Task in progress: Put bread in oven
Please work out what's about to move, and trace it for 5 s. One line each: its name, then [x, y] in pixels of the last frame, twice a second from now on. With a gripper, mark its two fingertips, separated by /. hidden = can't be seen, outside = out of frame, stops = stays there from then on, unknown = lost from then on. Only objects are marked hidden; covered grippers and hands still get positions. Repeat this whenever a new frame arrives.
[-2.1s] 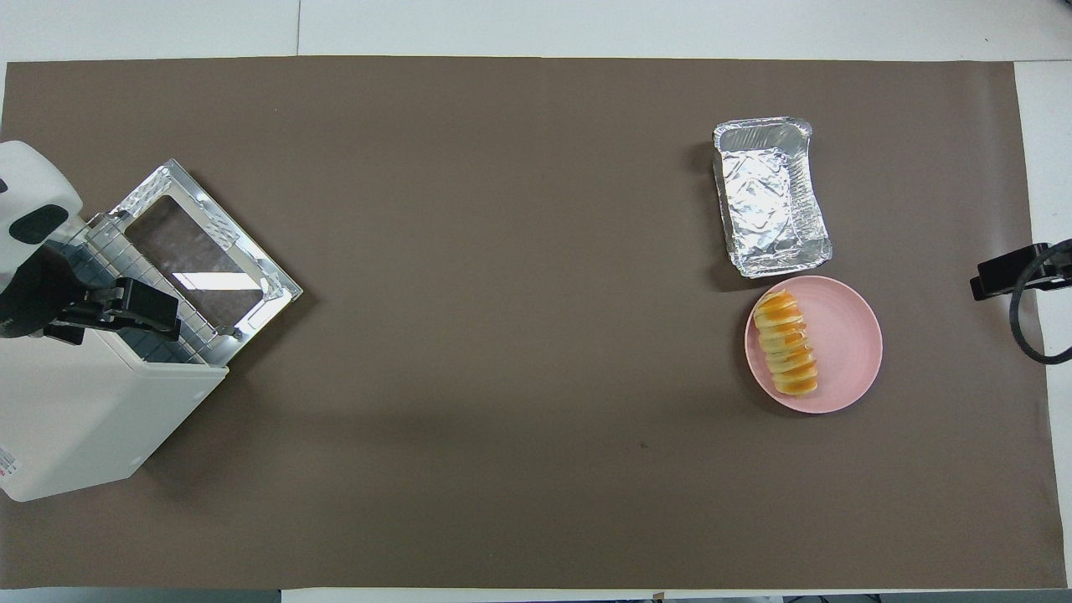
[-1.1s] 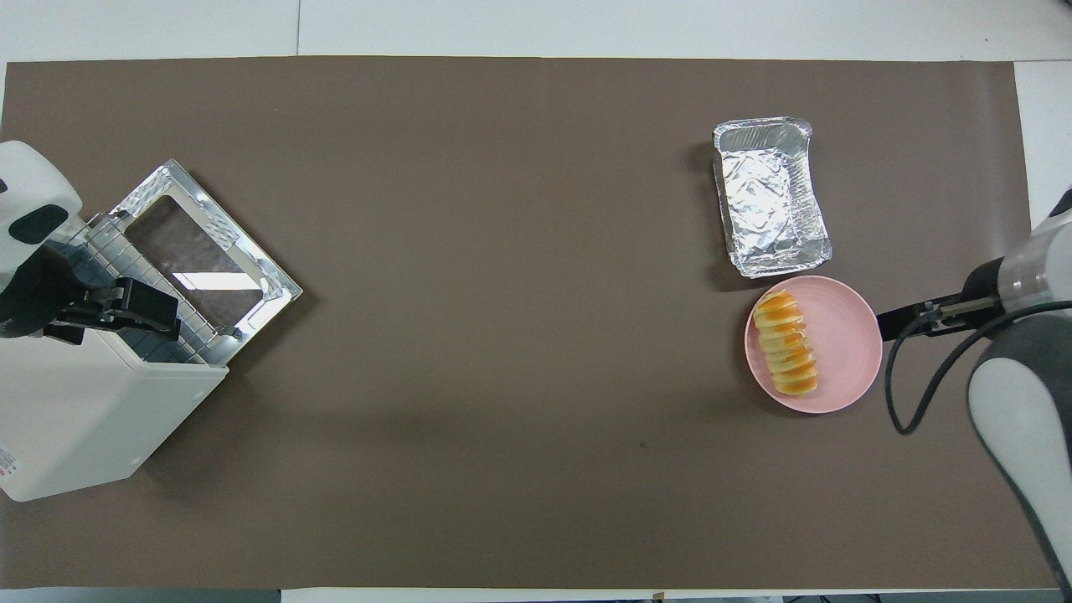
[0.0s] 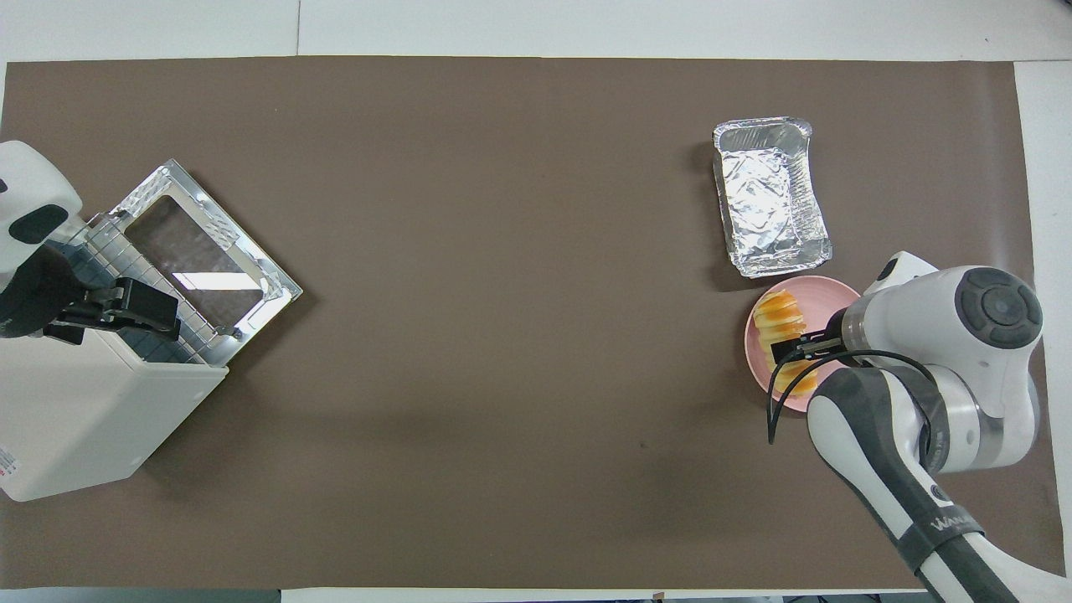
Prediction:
golden ridged bread roll: [786, 343] [786, 343] [784, 343] [779, 335] [804, 292] [808, 227] [782, 182] [757, 187] stops
robot's right gripper: [835, 334]/[776, 347] [830, 335]/[772, 347] [798, 339]/[770, 344] [777, 339]/[768, 340] [815, 308]/[808, 309] [823, 212]/[816, 214] [781, 176]/[774, 177] [771, 185]/[757, 188] [833, 169]/[773, 181] [849, 173]/[791, 186] [826, 190]/[789, 199]

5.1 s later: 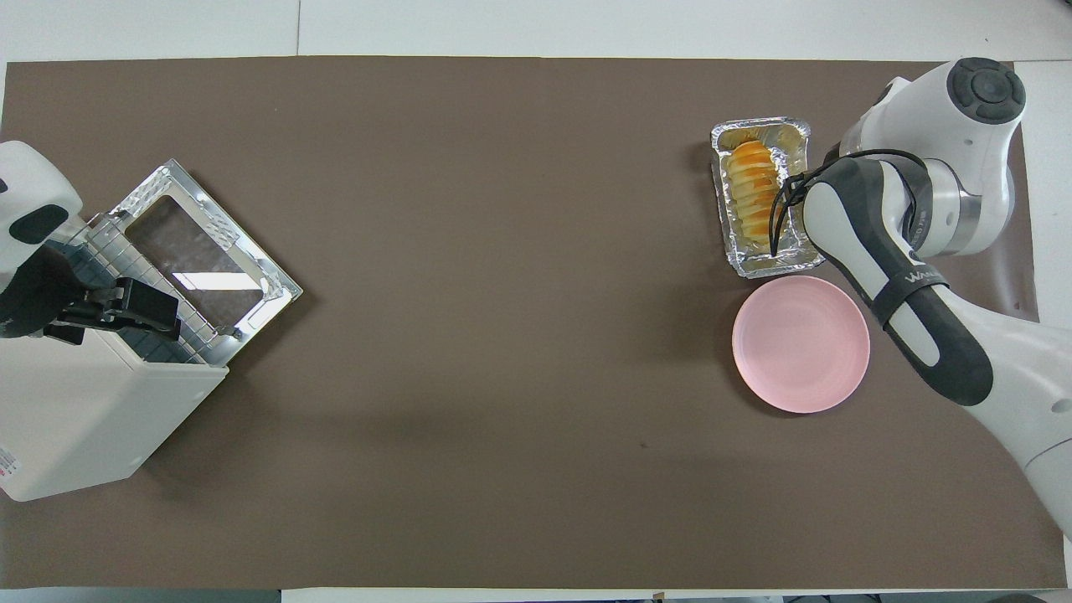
golden ridged bread roll: [755, 191] [760, 196] [729, 208] [590, 244] [482, 274] [482, 282] stops
aluminium foil tray: [767, 196] [769, 202] [734, 215] [589, 253] [476, 284] [479, 292] stops
robot's left gripper: [169, 329]/[77, 333] [169, 329]/[77, 333] [169, 329]/[77, 333] [169, 329]/[77, 333] [169, 329]/[77, 333] [169, 329]/[77, 333] [169, 307]/[78, 311] [298, 290]/[212, 288] [517, 288]/[451, 290] [555, 299]/[496, 305] [541, 295]/[522, 297]
robot's right gripper: [822, 191]/[791, 198] [803, 196]/[802, 196] [777, 194]/[776, 194] [582, 262]/[581, 262] [520, 289]/[519, 289] [539, 291]/[511, 289] [696, 223]/[628, 207] [878, 212]/[803, 216] [1015, 242]/[930, 257] [1064, 273]/[971, 287] [1056, 275]/[962, 287]

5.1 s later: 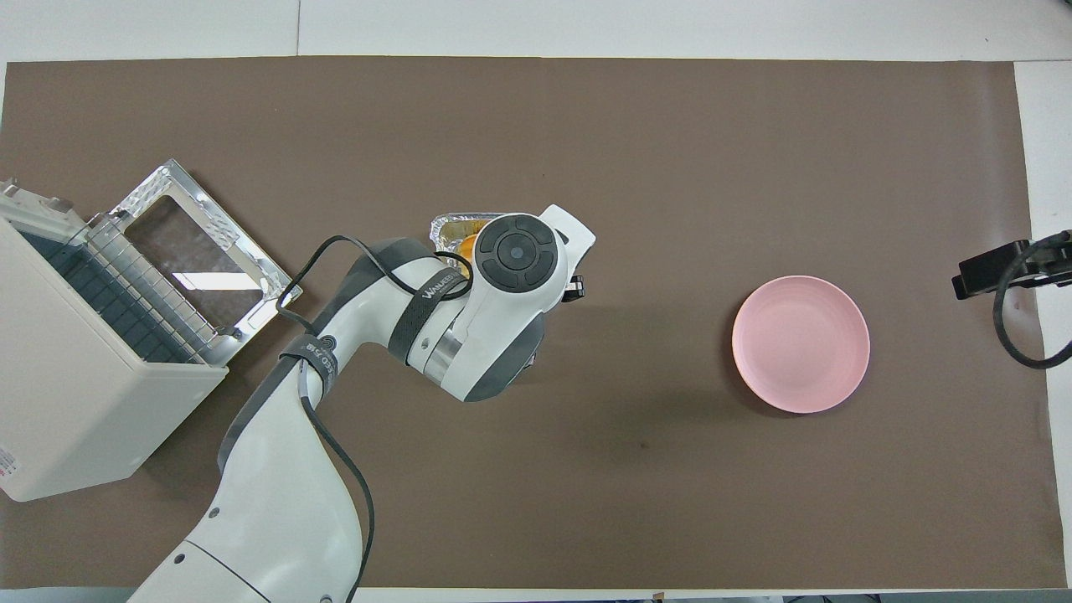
golden ridged bread roll: [484, 283] [486, 283] [453, 255] [211, 227] [152, 252] [109, 277] [104, 286] stops
aluminium foil tray: [482, 293] [485, 295] [448, 265] [204, 234] [145, 259] [104, 273] stops
robot's left gripper: [539, 296]/[524, 298] [527, 300]/[526, 300] [486, 257]/[484, 257] [244, 198]/[243, 199] [191, 224]/[190, 225] [147, 249]/[146, 250] [136, 268]/[135, 268] [144, 248]/[112, 266] [143, 199]/[63, 226] [84, 252]/outside [109, 274]/[20, 283]

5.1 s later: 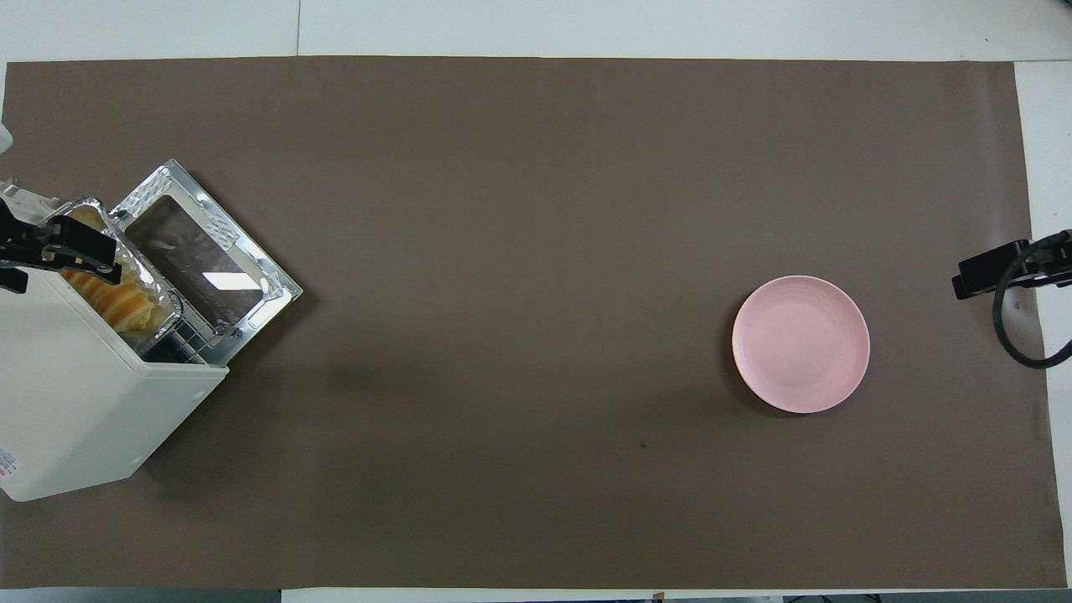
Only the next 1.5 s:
robot's left gripper: [112, 275]/[23, 283] [116, 291]/[26, 298] [135, 298]/[44, 302] [133, 297]/[43, 299]

